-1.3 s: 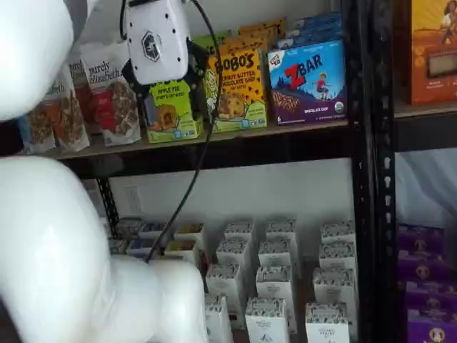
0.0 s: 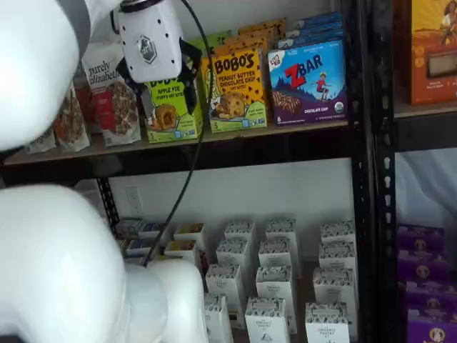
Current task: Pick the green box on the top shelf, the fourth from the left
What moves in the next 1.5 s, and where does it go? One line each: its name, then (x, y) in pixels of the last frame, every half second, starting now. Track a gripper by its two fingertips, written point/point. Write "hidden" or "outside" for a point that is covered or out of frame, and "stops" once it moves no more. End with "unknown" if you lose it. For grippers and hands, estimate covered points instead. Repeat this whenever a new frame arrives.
robot gripper: (148, 119)/(191, 114) (142, 116)/(184, 110) (137, 111)/(177, 106) (135, 104)/(173, 98)

